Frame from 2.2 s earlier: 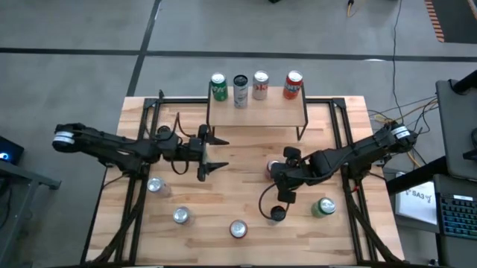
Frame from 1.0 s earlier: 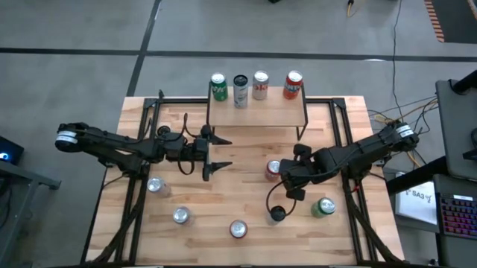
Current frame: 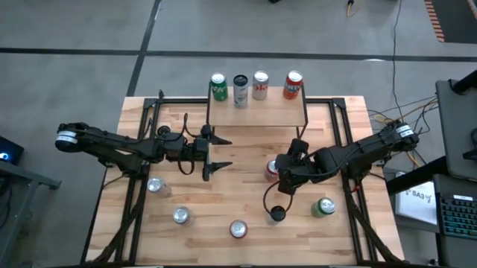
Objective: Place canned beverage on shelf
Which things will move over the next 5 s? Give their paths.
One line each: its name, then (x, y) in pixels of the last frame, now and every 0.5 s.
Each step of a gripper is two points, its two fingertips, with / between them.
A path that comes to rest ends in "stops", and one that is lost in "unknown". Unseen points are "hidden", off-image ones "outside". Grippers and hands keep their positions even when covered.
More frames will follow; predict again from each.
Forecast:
red-orange soda can: (273, 170) (273, 170) (273, 170) (273, 170) (274, 169) (274, 168) (274, 168) (274, 167) (274, 166) (272, 164) (267, 159)
robot's right gripper: (278, 171)/(282, 158) (279, 172)/(283, 157) (272, 174)/(276, 159) (272, 171)/(276, 156) (273, 172)/(278, 157) (272, 171)/(277, 157) (270, 171)/(276, 158) (270, 170)/(277, 157) (271, 171)/(277, 157) (268, 169)/(273, 156) (265, 165)/(270, 150)

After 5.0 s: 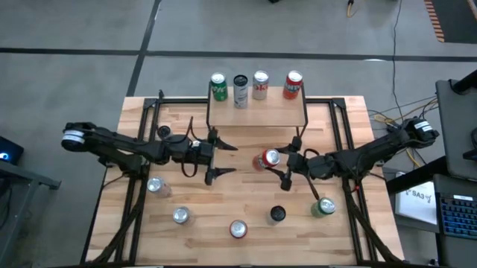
red-orange soda can: (267, 159) (267, 159) (267, 159) (268, 159) (268, 159) (267, 153) (262, 139) (261, 134) (261, 134) (261, 133) (268, 128)
robot's left gripper: (238, 150)/(237, 169) (248, 150)/(248, 168) (260, 151)/(260, 169) (266, 153)/(265, 169) (266, 154)/(266, 168) (265, 148)/(266, 162) (258, 132)/(264, 145) (257, 129)/(264, 141) stops
robot's right gripper: (265, 165)/(270, 150) (266, 165)/(270, 150) (266, 165)/(270, 150) (266, 165)/(270, 150) (266, 165)/(270, 150) (267, 164)/(272, 146) (273, 149)/(282, 133) (264, 148)/(275, 132) (259, 143)/(271, 129) (252, 137)/(266, 124) (252, 135)/(264, 124)

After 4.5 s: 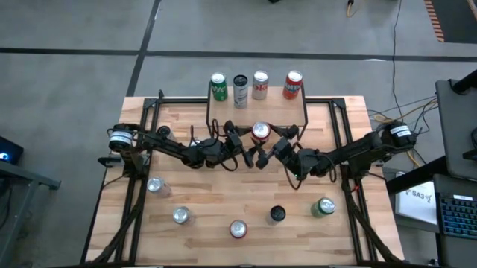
red-orange soda can: (261, 133) (268, 128) (274, 123) (280, 118) (282, 114) (282, 117) (282, 117) (282, 117) (284, 116) (285, 116) (288, 113)
robot's left gripper: (257, 129)/(264, 141) (257, 128)/(265, 143) (256, 128)/(265, 143) (259, 132)/(266, 148) (254, 132)/(258, 149) (228, 131)/(232, 146) stops
robot's right gripper: (252, 137)/(266, 124) (252, 135)/(264, 124) (258, 129)/(270, 119) (271, 118)/(283, 108) (274, 114)/(284, 104) (274, 118)/(284, 108) (273, 118)/(283, 108) (273, 118)/(283, 108) (275, 116)/(286, 107) (277, 115)/(288, 107) (282, 110)/(294, 103)

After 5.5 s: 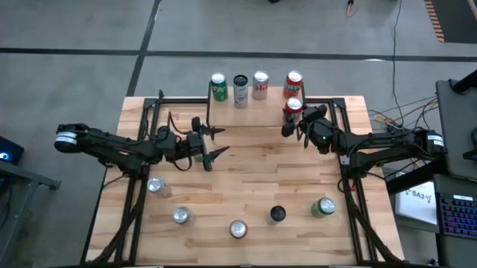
robot's right gripper: (284, 108)/(296, 102) (283, 109)/(297, 102) (284, 108)/(298, 101) (285, 106)/(301, 99) (285, 95)/(302, 88) (272, 112)/(285, 98) (283, 133)/(290, 126) (301, 122)/(301, 122) (304, 114)/(304, 114) (305, 109)/(305, 109) (294, 115)/(294, 115)

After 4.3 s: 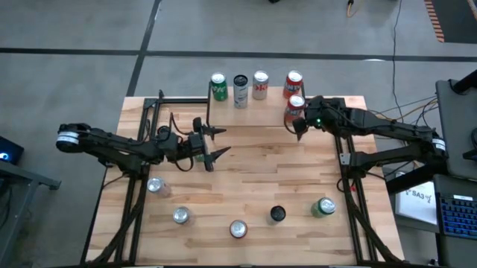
robot's right gripper: (304, 110)/(304, 110) (296, 117)/(297, 117) (288, 112)/(288, 112) (291, 109)/(291, 109) (286, 111)/(286, 110) (285, 103)/(285, 103) (291, 100)/(291, 100) (290, 100)/(290, 99) (304, 107)/(304, 107) (302, 105)/(302, 105) (301, 102)/(301, 102)

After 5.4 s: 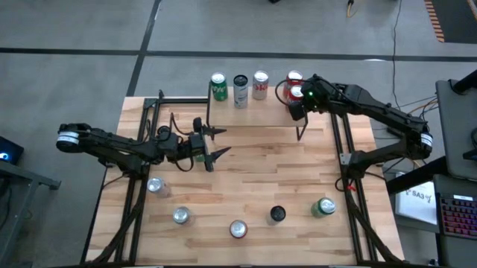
robot's left gripper: (227, 131)/(231, 147) (227, 131)/(231, 147) (227, 132)/(231, 147) (227, 132)/(231, 147) (227, 132)/(231, 148) (227, 132)/(231, 148) (227, 133)/(231, 148) (228, 136)/(231, 151) (228, 143)/(231, 157) (195, 143)/(200, 155) (190, 142)/(192, 155)
robot's right gripper: (302, 101)/(302, 101) (300, 102)/(300, 102) (299, 103)/(300, 103) (300, 102)/(300, 101) (301, 101)/(301, 101) (299, 107)/(299, 106) (294, 118)/(294, 118) (289, 127)/(289, 126) (288, 133)/(288, 133) (285, 136)/(285, 136) (285, 136)/(285, 136)

